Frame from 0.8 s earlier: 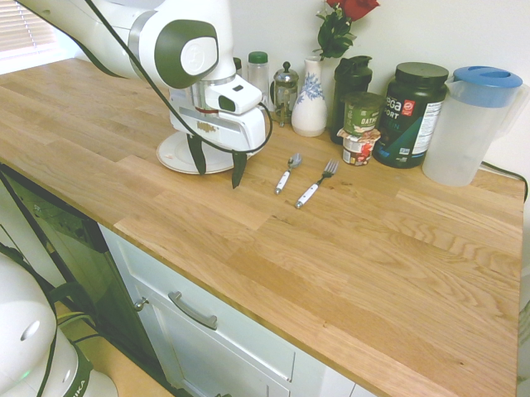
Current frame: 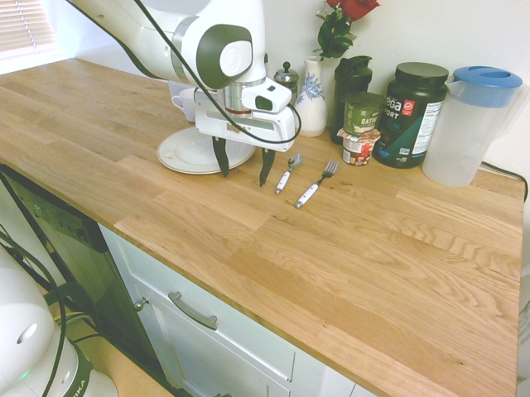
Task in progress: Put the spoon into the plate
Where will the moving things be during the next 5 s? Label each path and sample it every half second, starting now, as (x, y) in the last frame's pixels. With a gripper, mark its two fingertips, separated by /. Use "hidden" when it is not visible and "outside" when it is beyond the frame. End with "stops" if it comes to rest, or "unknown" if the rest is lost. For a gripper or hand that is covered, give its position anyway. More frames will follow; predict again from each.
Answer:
white-handled spoon: (288, 173) (288, 173) (288, 173) (287, 172) (271, 153) (254, 134) (229, 118) (198, 131) (198, 140) (200, 145) (200, 146)
robot gripper: (226, 176)/(261, 186) (240, 176)/(270, 186) (253, 177)/(280, 185) (265, 176)/(288, 183) (253, 157)/(269, 163) (240, 139)/(251, 143) (218, 124)/(224, 127) (186, 139)/(190, 141) (186, 147)/(190, 150) (187, 150)/(192, 153) (188, 152)/(193, 155)

